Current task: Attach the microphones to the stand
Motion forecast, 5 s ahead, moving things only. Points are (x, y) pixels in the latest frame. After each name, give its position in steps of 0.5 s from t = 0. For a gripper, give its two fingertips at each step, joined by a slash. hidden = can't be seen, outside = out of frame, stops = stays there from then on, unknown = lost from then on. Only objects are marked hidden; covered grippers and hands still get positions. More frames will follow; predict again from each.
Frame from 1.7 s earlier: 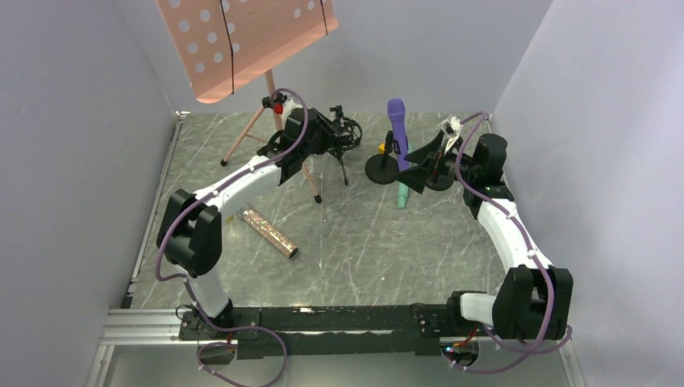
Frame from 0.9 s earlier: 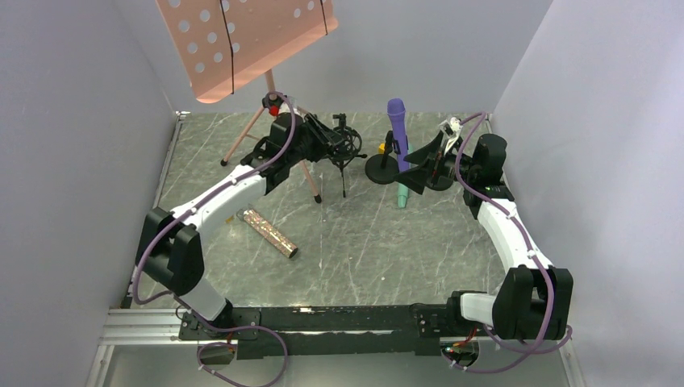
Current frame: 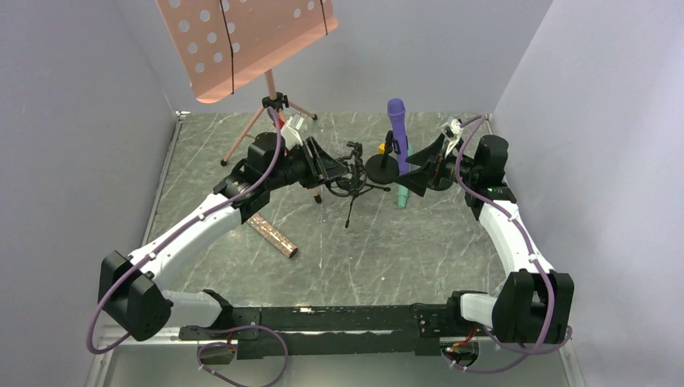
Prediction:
black tripod shock-mount stand: (351, 181) (350, 198) (350, 215) stops
glittery microphone with silver head: (266, 230) (266, 230) (266, 230) (266, 230) (266, 230) (266, 230) (266, 230) (266, 230) (269, 226) (272, 219) (300, 190)
robot's left gripper: (340, 173)/(348, 169) (340, 206)/(348, 203) (336, 210)/(354, 209) (315, 207)/(335, 213) (263, 217)/(285, 205) (247, 231)/(270, 212) (250, 228)/(267, 214) (253, 224)/(262, 217) (258, 216)/(267, 210) (271, 203)/(279, 207) (305, 159)/(310, 173)

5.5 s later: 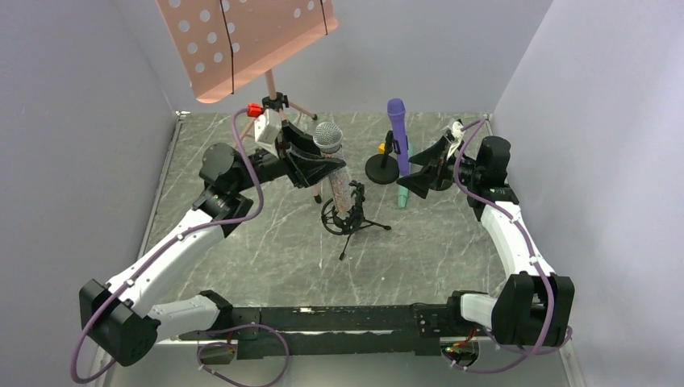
glittery microphone with silver head: (335, 166) (336, 170) (338, 175) (341, 176) (340, 174) (337, 174) (341, 179) (339, 182) (337, 186) stops
robot's left gripper: (341, 147)/(344, 160) (344, 152)/(348, 164) (345, 158)/(348, 170) (348, 160)/(351, 173) (348, 156)/(351, 168) (341, 154)/(347, 165) (345, 161)/(354, 174) (344, 164)/(352, 177) (334, 170)/(342, 182) stops

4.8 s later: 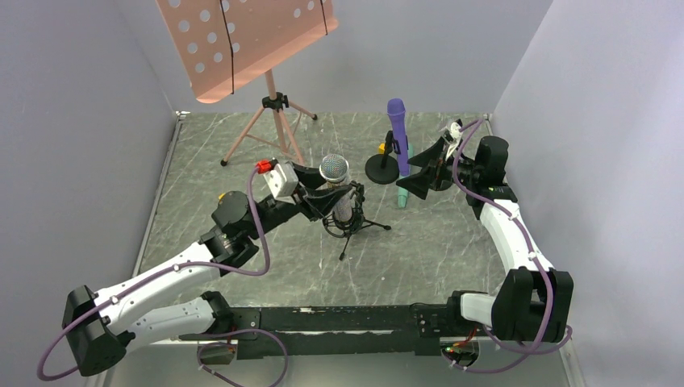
glittery microphone with silver head: (339, 187) (330, 189) (329, 190) (331, 190) (333, 191) (334, 195) (336, 201) (340, 204) (335, 206) (324, 208) (325, 208)
robot's left gripper: (344, 173)/(352, 186) (332, 173)/(341, 185) (331, 175)/(340, 187) (333, 176)/(342, 188) (334, 176)/(343, 189) (340, 180)/(348, 192) (341, 194)/(349, 205) (346, 200)/(353, 211) (337, 197)/(353, 217) (316, 203)/(337, 227) (328, 197)/(345, 213)
robot's right gripper: (397, 181)/(408, 161) (396, 183)/(406, 162) (379, 196)/(385, 180) (366, 218)/(369, 214) (359, 221)/(360, 218) (358, 223)/(358, 221) (358, 224)/(358, 221) (358, 225)/(359, 221) (359, 226)/(361, 218) (363, 229)/(366, 212) (364, 231)/(368, 213)

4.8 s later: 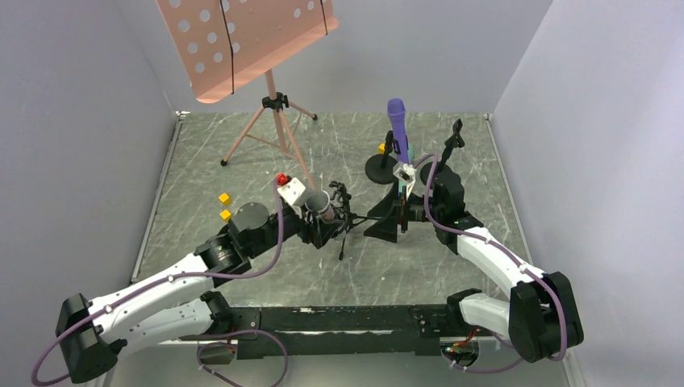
black tripod shock-mount stand: (341, 217) (343, 217) (345, 218) (345, 218) (345, 218) (345, 218) (345, 218) (343, 218) (316, 208) (279, 195) (264, 185)
glittery microphone with silver head: (323, 208) (329, 208) (336, 207) (338, 206) (338, 206) (338, 206) (338, 205) (335, 203) (309, 192) (273, 177) (256, 166)
robot's left gripper: (322, 200)/(341, 220) (331, 189)/(354, 211) (323, 187)/(346, 213) (315, 202)/(334, 229) (331, 198)/(346, 227) (335, 193)/(348, 220) (336, 191)/(348, 213) (340, 195)/(346, 208) (304, 188)/(314, 200) (263, 171)/(276, 180) (250, 152)/(262, 159)

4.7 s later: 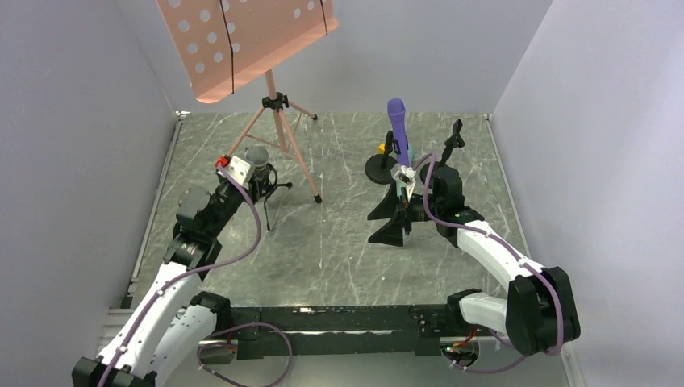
black round-base microphone stand: (442, 161) (442, 161) (442, 161) (442, 161) (442, 161) (442, 161) (442, 161) (442, 161) (442, 161) (442, 168) (420, 192)
robot's left gripper: (254, 160)/(267, 167) (251, 151)/(263, 158) (245, 151)/(269, 163) (229, 160)/(262, 173) (243, 195)/(270, 209) (257, 211)/(279, 228) (262, 216)/(283, 233) (263, 216)/(283, 234) (263, 215)/(283, 233) (265, 216)/(284, 235) (270, 217)/(287, 241)
robot's right gripper: (369, 238)/(367, 217) (369, 238)/(367, 218) (369, 238)/(367, 217) (369, 238)/(368, 216) (402, 204)/(413, 180) (448, 152)/(475, 149) (444, 120)/(473, 124) (450, 122)/(468, 126) (456, 124)/(462, 125) (461, 128)/(467, 129) (437, 157)/(443, 155)

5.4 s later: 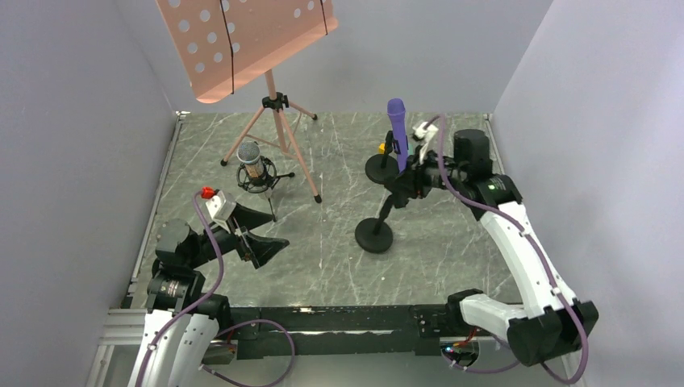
black round-base microphone stand: (381, 221) (356, 231) stops
mint green microphone: (405, 176) (405, 176) (405, 176) (405, 176) (405, 176) (410, 177) (425, 180) (437, 186) (449, 174) (460, 159) (422, 137)
robot's left gripper: (273, 216)/(288, 239) (281, 221)/(293, 245) (292, 224)/(305, 247) (286, 213)/(304, 232) (282, 216)/(301, 235) (282, 218)/(301, 236) (282, 218)/(300, 236) (282, 218)/(300, 237) (286, 219)/(302, 239) (304, 212)/(315, 229) (354, 172)/(366, 188)
robot's right gripper: (389, 184)/(392, 180) (355, 220)/(356, 197) (391, 192)/(402, 163) (431, 158)/(451, 168) (405, 156)/(424, 165) (403, 168)/(418, 173) (420, 176)/(437, 179) (429, 193)/(444, 194) (437, 197)/(446, 198) (453, 173)/(462, 174) (412, 164)/(417, 157)

